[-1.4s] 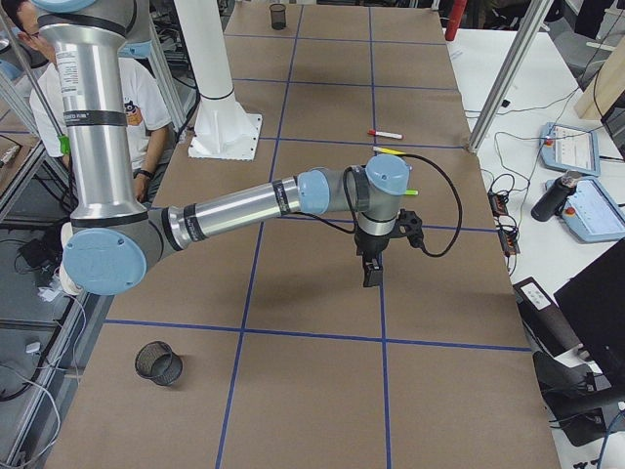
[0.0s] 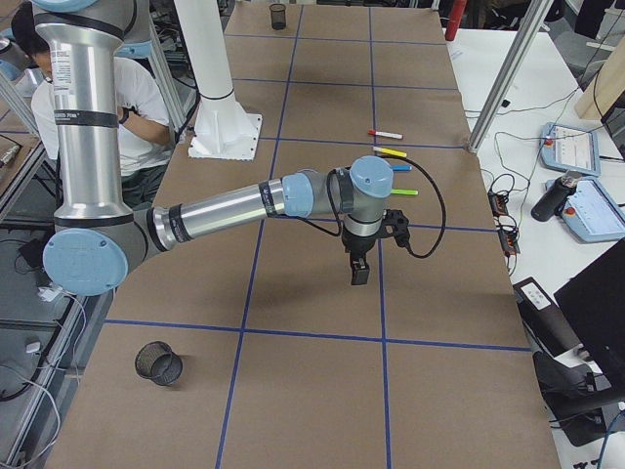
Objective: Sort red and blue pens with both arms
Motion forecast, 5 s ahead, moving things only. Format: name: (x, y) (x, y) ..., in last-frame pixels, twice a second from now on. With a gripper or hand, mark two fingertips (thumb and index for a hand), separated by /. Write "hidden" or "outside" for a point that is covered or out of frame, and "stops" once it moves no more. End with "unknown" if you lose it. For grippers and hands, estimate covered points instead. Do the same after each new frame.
hand on the right: (107, 110)/(102, 113) (107, 112)/(102, 115) (107, 113)/(102, 116) (107, 117)/(102, 120) (109, 130)/(104, 134) (119, 165)/(114, 171) (128, 199)/(124, 207) stops
robot's left gripper: (350, 4)/(347, 10) (351, 4)/(348, 9) (354, 4)/(351, 10) (354, 6)/(352, 11) (357, 18)/(353, 24) (367, 49)/(361, 56) (378, 85)/(372, 94) (380, 114)/(375, 124) (379, 124)/(375, 133) (373, 129)/(369, 137) (370, 133)/(369, 137)

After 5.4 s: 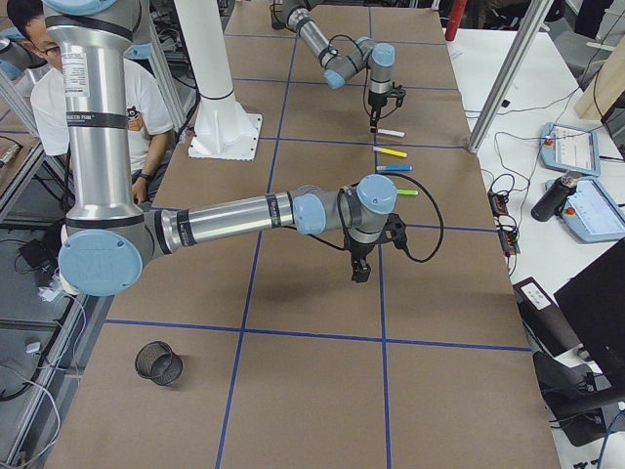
white marker with red cap: (388, 132) (378, 103) (368, 74) (360, 50) (355, 38) (350, 25) (347, 19) (345, 17) (343, 15) (340, 13) (339, 11)
robot's left gripper: (373, 130)/(373, 132) (376, 110)/(376, 112) (364, 82)/(363, 83) (344, 49)/(344, 50) (336, 28)/(337, 29) (334, 25)/(335, 26) (334, 24)/(334, 25) (333, 23)/(333, 24) (332, 22)/(332, 23) (327, 18)/(328, 19) (325, 16)/(326, 17)
robot's right gripper: (348, 248)/(356, 277) (363, 219)/(367, 246) (367, 183)/(367, 207) (363, 162)/(363, 183) (376, 156)/(377, 174) (385, 156)/(387, 170) (386, 159)/(388, 171) (387, 165)/(388, 170) (388, 166)/(388, 169) (389, 159)/(389, 159) (384, 161)/(384, 165)

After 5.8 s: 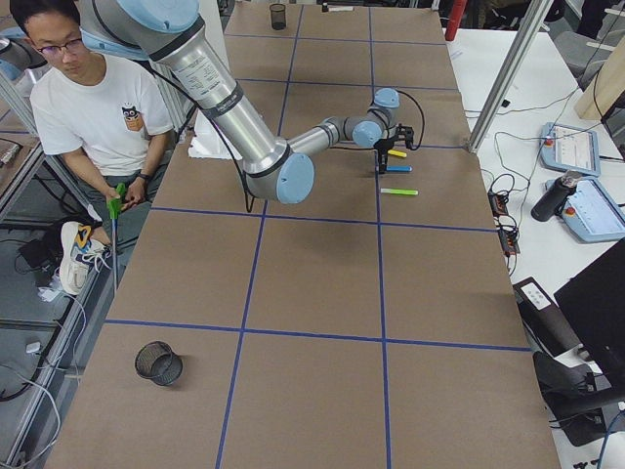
white marker with red cap: (338, 9) (334, 6) (330, 4) hidden hidden hidden hidden hidden (275, 1) (276, 3) (276, 8)
blue marker: (394, 168) (397, 165) (399, 163) (390, 166) (382, 171) (370, 179) (361, 186) (355, 192) (350, 197) (343, 203) (334, 210)
robot's left gripper: (324, 14)/(325, 15) (324, 14)/(324, 14) (317, 9)/(317, 9) (310, 1)/(310, 2) outside outside outside outside outside outside outside
robot's right gripper: (381, 166)/(381, 174) (381, 168)/(382, 171) (383, 161)/(383, 164) (371, 166)/(371, 169) (365, 168)/(365, 171) (354, 176)/(353, 180) (344, 182)/(343, 186) (337, 186)/(336, 190) (333, 191)/(332, 195) (324, 197)/(323, 201) (314, 201)/(313, 206)

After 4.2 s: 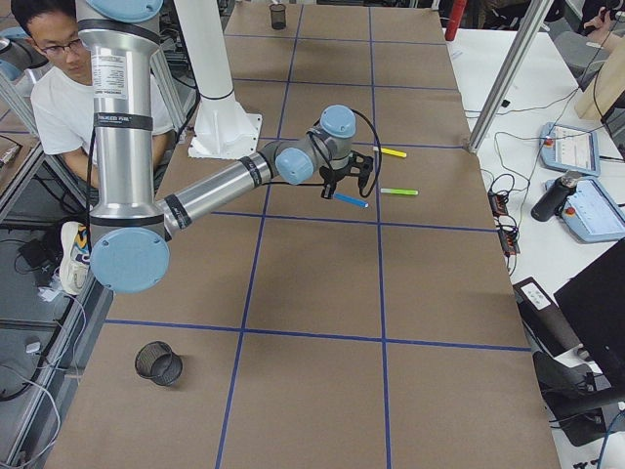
white marker with red cap: (275, 1) (276, 5) (277, 10) stops
blue marker: (348, 199) (339, 206) (330, 212) (320, 228) (305, 267) (289, 306) (261, 334) (200, 335) (145, 336) (129, 342) (124, 349)
robot's left gripper: outside outside outside outside outside outside outside/(347, 4) (357, 2)/(357, 7) stops
robot's right gripper: (329, 193)/(328, 198) (320, 199)/(319, 204) (311, 204)/(309, 209) (305, 221)/(303, 226) (301, 267)/(300, 272) (277, 312)/(276, 318) (231, 332)/(230, 339) (181, 330)/(179, 337) (141, 332)/(139, 340) (121, 338)/(119, 346) (119, 343)/(116, 350)

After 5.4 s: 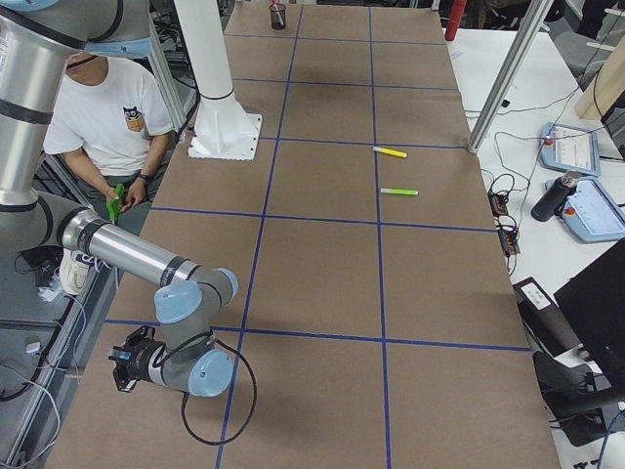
blue marker: (122, 355) (137, 356) (152, 358) stops
robot's right gripper: (117, 349)/(114, 357) (122, 347)/(117, 358) (135, 340)/(126, 362) (180, 340)/(173, 369) (248, 344)/(247, 383) (300, 337)/(304, 374) (347, 303)/(352, 336) (372, 269)/(377, 301) (367, 250)/(370, 281) (362, 246)/(364, 277) (361, 245)/(364, 276)

